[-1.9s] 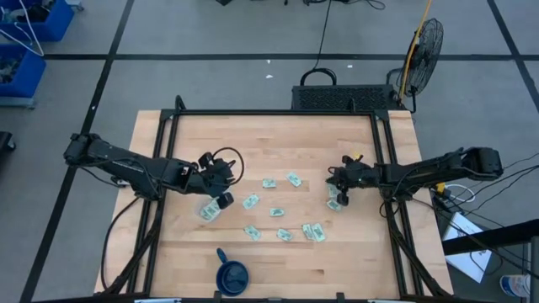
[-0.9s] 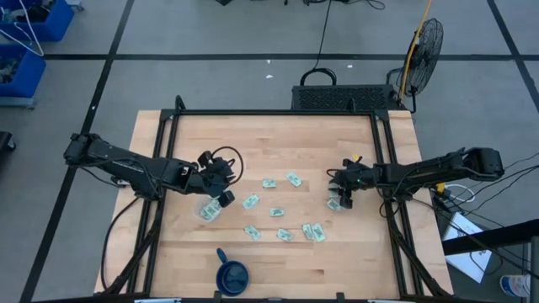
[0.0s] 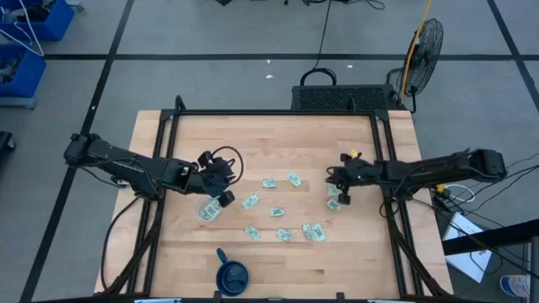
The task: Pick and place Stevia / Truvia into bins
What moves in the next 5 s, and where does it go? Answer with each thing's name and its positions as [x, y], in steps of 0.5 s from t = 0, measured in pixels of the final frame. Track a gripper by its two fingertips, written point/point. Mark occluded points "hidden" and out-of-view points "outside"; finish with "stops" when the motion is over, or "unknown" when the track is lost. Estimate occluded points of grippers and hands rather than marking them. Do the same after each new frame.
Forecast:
green sweetener packet: [334, 189] [333, 188] [331, 186] [318, 177] [303, 174] [289, 175] [277, 175] [276, 174] [274, 173] [274, 173] [270, 172]
robot's left gripper: [234, 173]/[235, 176] [234, 174]/[236, 177] [235, 175]/[236, 178] [243, 175]/[244, 178] [251, 172]/[253, 175] [265, 170]/[269, 177] [271, 171]/[275, 178] [271, 169]/[274, 176] [273, 169]/[276, 177] [274, 171]/[275, 175] [274, 172]/[274, 172]
robot's right gripper: [325, 181]/[325, 179] [333, 186]/[335, 180] [333, 185]/[333, 183] [318, 172]/[318, 172] [295, 171]/[295, 171] [277, 169]/[277, 169] [277, 168]/[277, 168] [277, 167]/[277, 167] [275, 171]/[275, 171] stops

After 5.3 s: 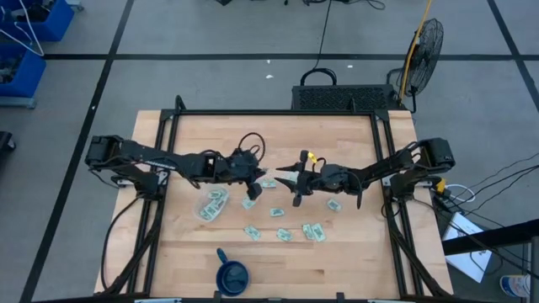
green sweetener packet: [264, 172] hidden hidden hidden hidden [215, 210] stops
green sweetener packet: [294, 178] [294, 178] [294, 178] [293, 178] [292, 177] [292, 177] [285, 182] [278, 188] [274, 191] stops
robot's left gripper: [264, 173]/[265, 173] [216, 199]/[216, 199] [215, 203]/[218, 206] [224, 205]/[226, 207] [234, 179]/[236, 181] [234, 176]/[236, 178] [234, 175]/[236, 178] [242, 180]/[243, 183] [259, 185]/[260, 192] [270, 185]/[272, 195] [274, 188]/[275, 194]
robot's right gripper: [275, 177]/[276, 169] [277, 172]/[279, 165] [277, 172]/[278, 165] [279, 175]/[280, 167] [294, 180]/[295, 173] [293, 183]/[294, 176] [292, 179]/[293, 177] [280, 187]/[280, 186] [275, 192]/[275, 191] stops

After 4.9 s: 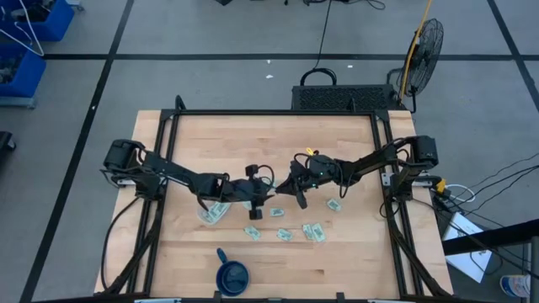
green sweetener packet: [273, 191] [273, 191] [259, 194] hidden hidden hidden hidden hidden hidden hidden hidden
robot's left gripper: [273, 188]/[274, 195] [274, 190]/[274, 191] [262, 188]/[262, 188] [220, 196]/[220, 197] [214, 202]/[215, 203] [217, 199]/[220, 204] [230, 193]/[233, 199] [233, 190]/[235, 196] [234, 189]/[237, 195] [234, 189]/[237, 195] [245, 187]/[247, 194]
robot's right gripper: [275, 191]/[275, 190] [275, 192]/[275, 189] [276, 194]/[276, 189] [278, 195]/[278, 190] [280, 200]/[280, 195] [296, 196]/[295, 190] [327, 205]/[328, 199] [334, 205]/[334, 199] [342, 205]/[344, 199] [330, 205]/[330, 205] [315, 197]/[315, 197]

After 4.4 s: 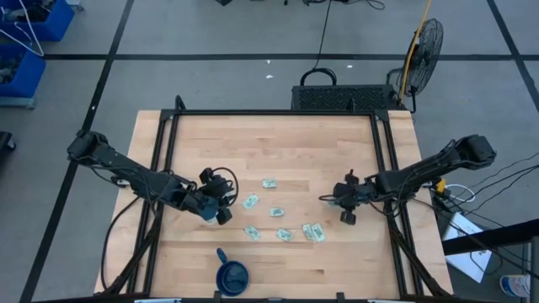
green sweetener packet: [334, 204] [328, 207] [323, 210] [321, 209] [321, 209] [306, 197] [296, 188] [293, 186] [293, 185] hidden hidden
robot's left gripper: [234, 189]/[237, 195] [244, 188]/[246, 194] [243, 188]/[246, 194] [243, 188]/[245, 194] [244, 185]/[246, 191] [251, 176]/[254, 182] [274, 183]/[276, 190] [290, 185]/[291, 191] [292, 185]/[293, 190] [293, 187]/[293, 188] [284, 181]/[284, 181]
robot's right gripper: [335, 204]/[335, 204] [311, 196]/[311, 196] [321, 214]/[321, 208] [322, 216]/[321, 204] [319, 211]/[319, 210] [303, 199]/[303, 199] [293, 187]/[293, 186] [292, 186]/[293, 184] [292, 186]/[293, 184] [293, 189]/[293, 183] [293, 188]/[294, 179]

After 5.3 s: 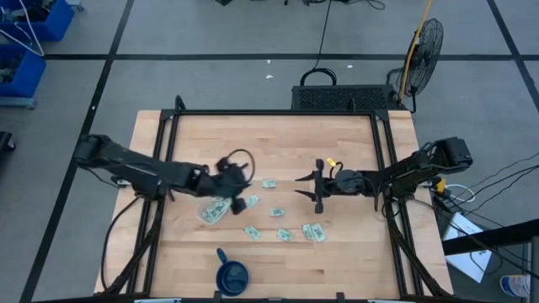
robot's left gripper: [250, 184]/[250, 184] [214, 202]/[215, 203] [215, 198]/[216, 199] [232, 191]/[233, 193] [255, 184]/[256, 186] [267, 185]/[268, 190] [271, 178]/[273, 187] [270, 177]/[271, 183] [268, 176]/[269, 177] [225, 191]/[226, 191] [211, 205]/[212, 206]

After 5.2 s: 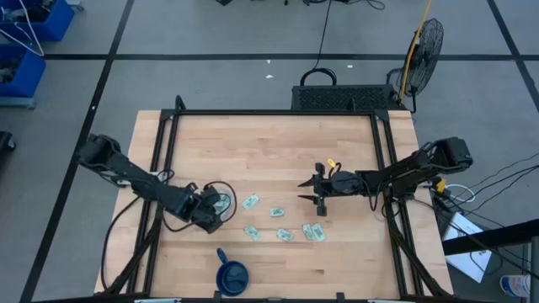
green sweetener packet: [308, 231] [308, 231] [308, 231] [308, 231] [309, 229] [309, 225] [309, 223] [306, 220] [299, 214] [290, 203] [284, 197]
robot's left gripper: [211, 205]/[213, 207] [217, 191]/[221, 197] [229, 184]/[233, 190] [231, 183]/[235, 190] [231, 183]/[235, 190] [231, 183]/[235, 190] [231, 183]/[235, 190] [231, 183]/[235, 190] [239, 186]/[242, 193] [262, 192]/[263, 200] [277, 196]/[278, 204]
robot's right gripper: [297, 195]/[297, 187] [295, 209]/[294, 200] [313, 239]/[309, 231] [310, 242]/[307, 234] [307, 242]/[304, 234] [308, 236]/[305, 227] [310, 230]/[308, 222] [309, 225]/[308, 219] [301, 220]/[301, 220] [287, 201]/[287, 201] [285, 196]/[285, 196]

